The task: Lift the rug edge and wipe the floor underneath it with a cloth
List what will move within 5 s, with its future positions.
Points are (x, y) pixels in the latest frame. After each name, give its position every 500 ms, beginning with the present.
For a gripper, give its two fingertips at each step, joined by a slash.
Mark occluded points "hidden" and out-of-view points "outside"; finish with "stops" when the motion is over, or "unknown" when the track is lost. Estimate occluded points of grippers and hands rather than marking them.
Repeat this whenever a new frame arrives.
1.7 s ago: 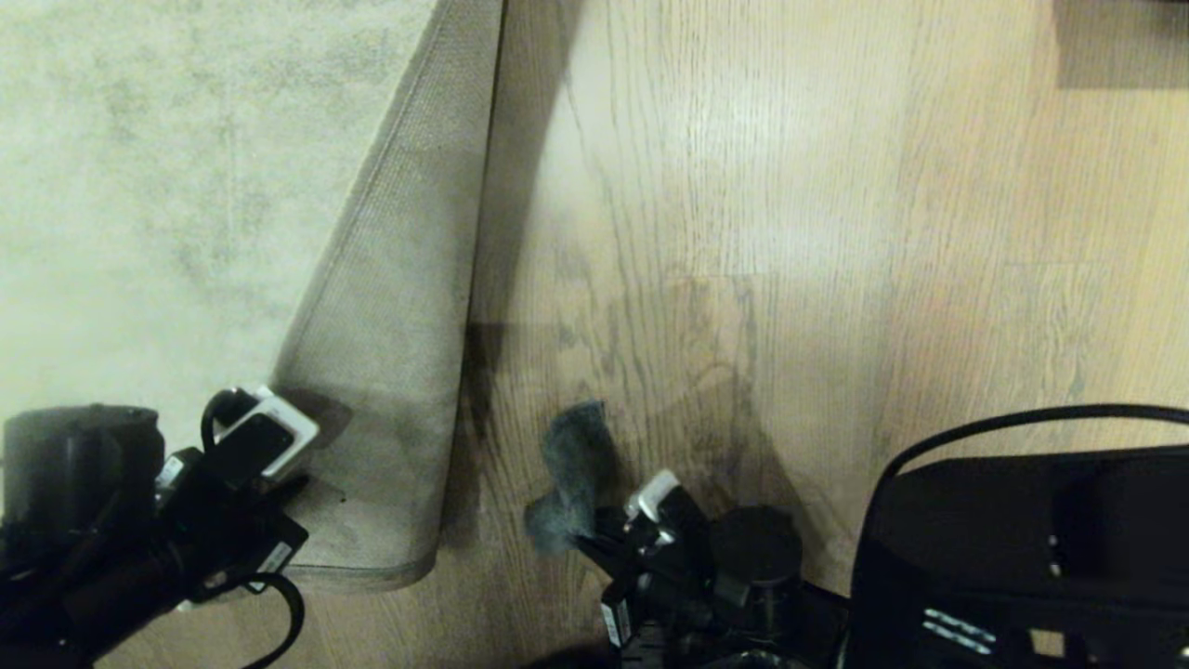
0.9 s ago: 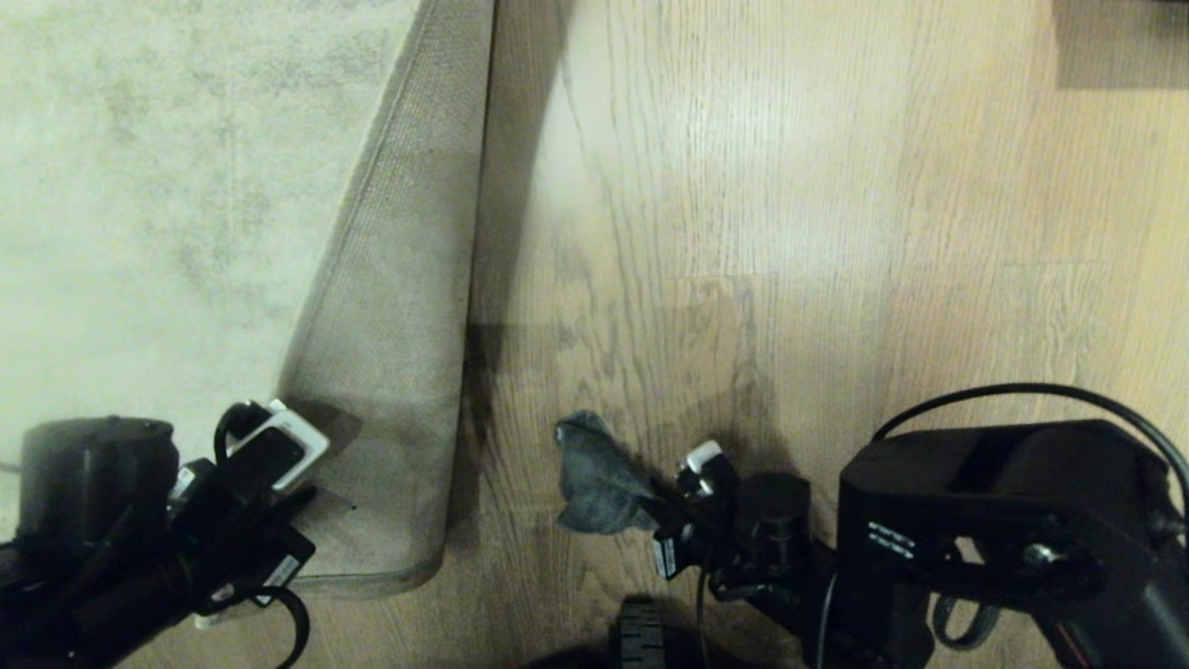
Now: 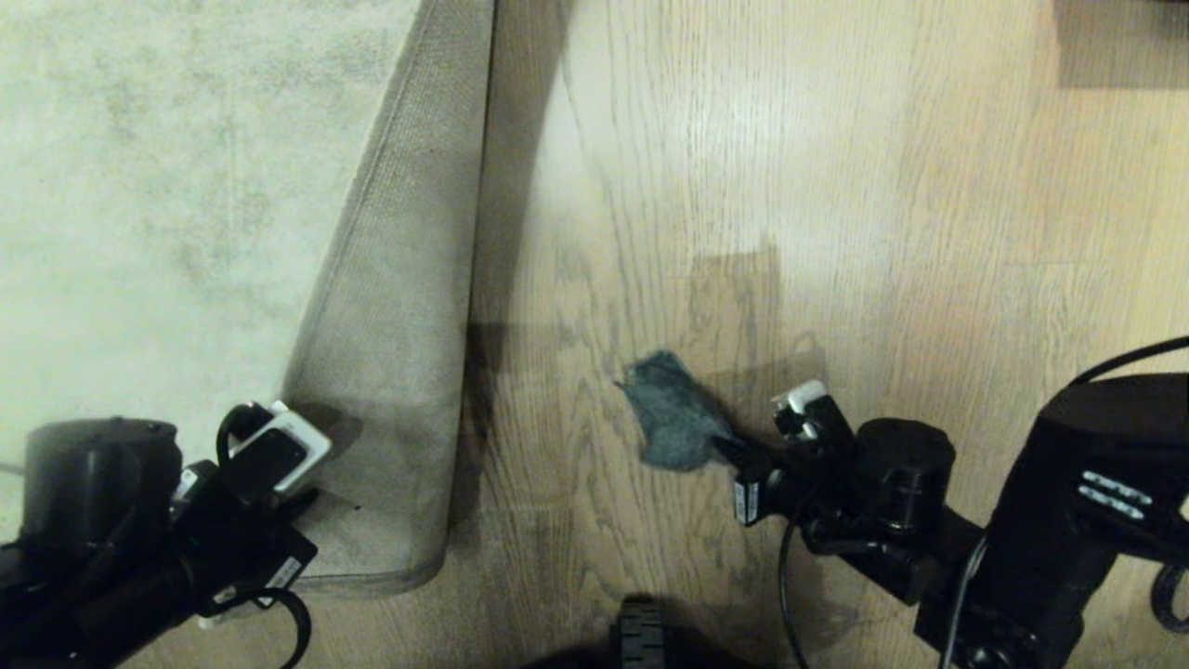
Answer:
dark gray cloth: (674, 413) (549, 473) (528, 513) (580, 492) (643, 433) (649, 429) (635, 446) (623, 463) (637, 463) (678, 448) (765, 387)
robot's right gripper: (721, 436)/(723, 436) (566, 530)/(568, 528) (531, 569)/(533, 566) (616, 499)/(618, 498) (695, 445)/(697, 444) (689, 406)/(691, 405) (606, 470)/(608, 468) (642, 511)/(644, 509) (643, 501)/(644, 499) (718, 468)/(720, 467) (810, 417)/(812, 417)

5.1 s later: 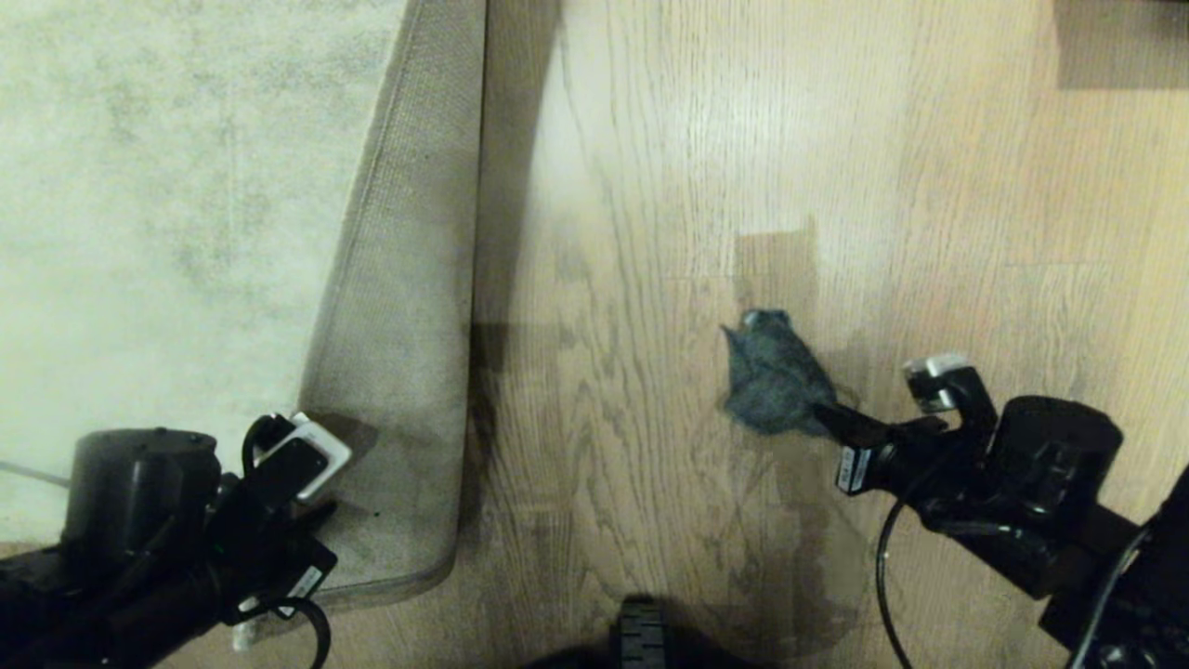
dark gray cloth: (777, 377) (911, 321) (996, 340) (1075, 370) (1115, 485) (1126, 536) (1133, 578) stops
robot's left gripper: (334, 531)/(340, 536) (338, 532)/(345, 537) (350, 533)/(356, 539) (360, 542)/(366, 547) (363, 548)/(369, 553) (365, 551)/(371, 557) (362, 556)/(368, 562) (357, 575)/(362, 581) (366, 581)/(373, 588) (380, 583)/(387, 590) (352, 564)/(358, 571)
robot's right gripper: (824, 406)/(827, 405) (954, 344)/(957, 344) (1077, 382)/(1080, 382) (1153, 406)/(1157, 406) outside outside outside stops

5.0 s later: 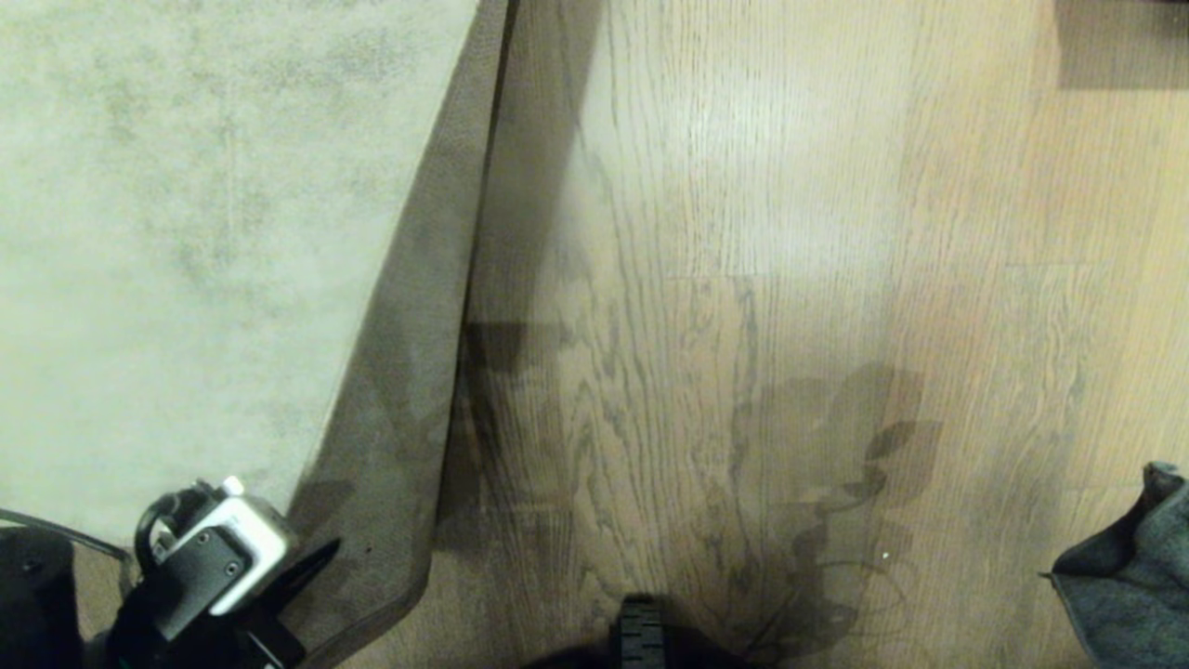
light gray rug: (238, 275) (241, 268) (262, 262) (284, 256) (303, 252) (308, 260) (321, 269) stops
robot's left gripper: (352, 564)/(358, 571) (322, 524)/(330, 531) (287, 466)/(295, 472) (285, 439)/(298, 449) (254, 433)/(324, 486) (226, 422)/(336, 488) (236, 446)/(317, 496) (297, 529)/(300, 531) (367, 599)/(369, 602) (473, 596)/(474, 598) (568, 543)/(569, 545)

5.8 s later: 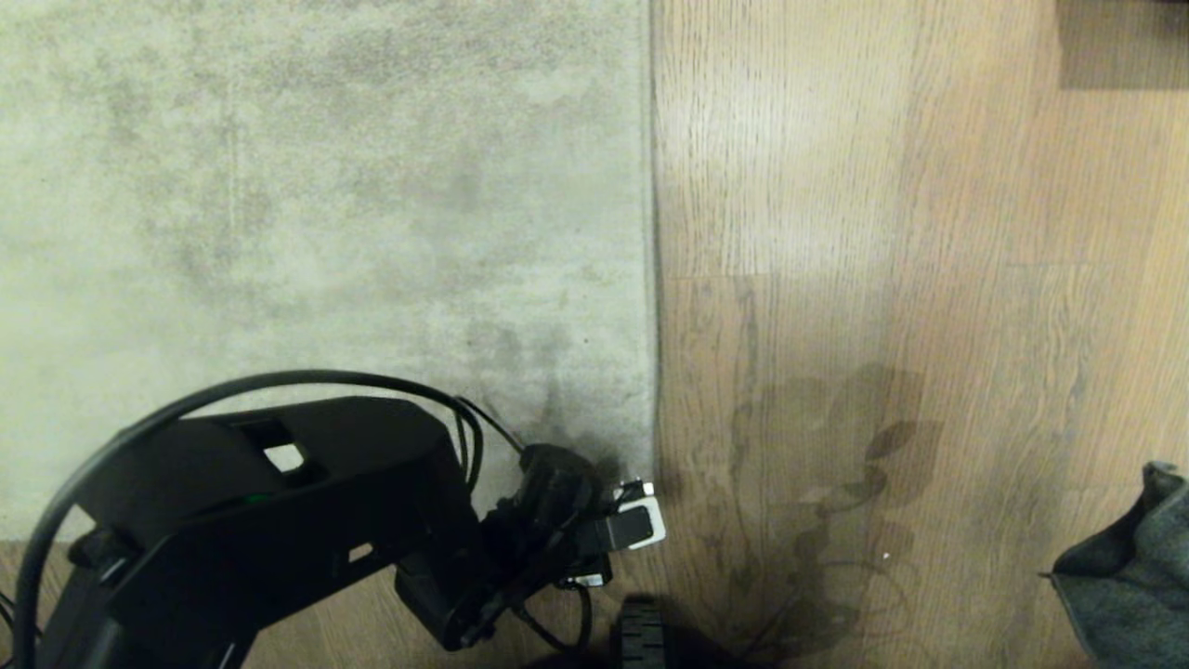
robot's left gripper: (620, 534)/(621, 536) (604, 518)/(604, 520) (579, 505)/(579, 507) (574, 505)/(575, 507) (559, 477)/(560, 479) (388, 439)/(390, 441) (144, 595)/(148, 596) outside outside outside outside

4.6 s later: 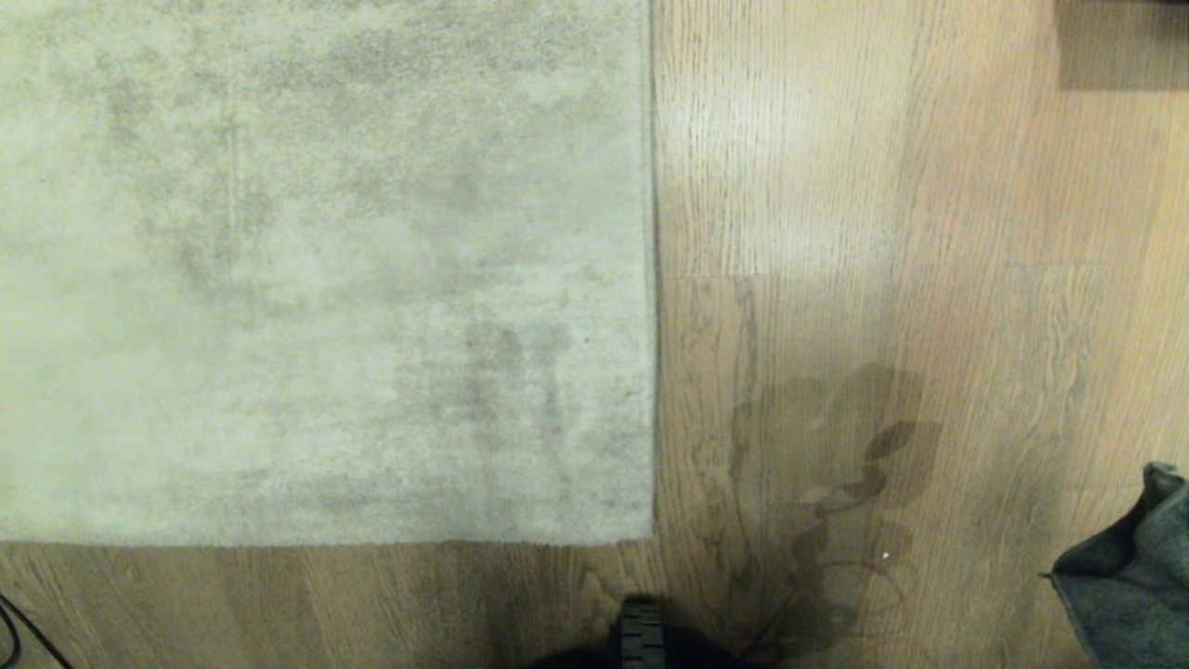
light gray rug: (325, 271) (325, 271) (320, 271) (304, 271) (266, 273) (231, 275) stops
dark gray cloth: (1137, 582) (1137, 582) (1136, 581) (1133, 578) (1137, 581) (1141, 583) (1137, 581) (1135, 580) (1133, 581) (1096, 519) (1056, 368)
robot's right gripper: outside outside outside outside outside outside outside outside outside outside (1120, 363)/(1124, 363)

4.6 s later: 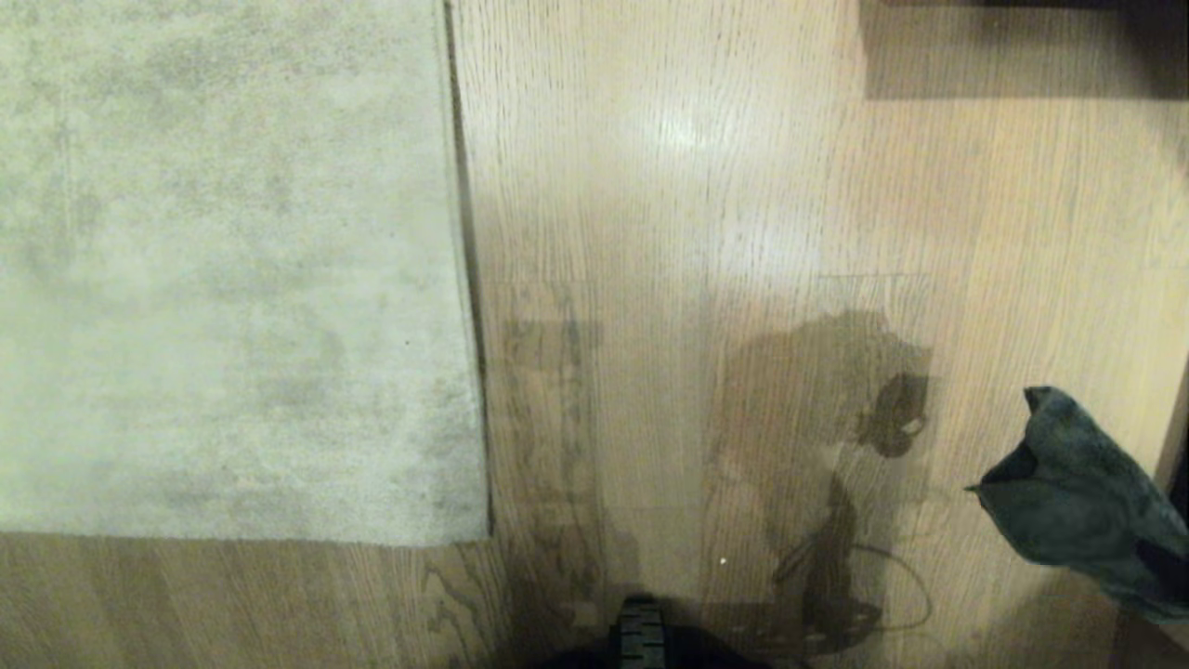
dark gray cloth: (1087, 502) (1048, 334) (1039, 310) (1031, 295) (1024, 281) stops
robot's right gripper: (1172, 539)/(1176, 539) (1116, 345)/(1119, 346) (1103, 305)/(1106, 306) (1066, 289)/(1081, 293) (1037, 286)/(1103, 301) (1063, 284)/(1156, 303) (1169, 335)/outside outside outside outside outside

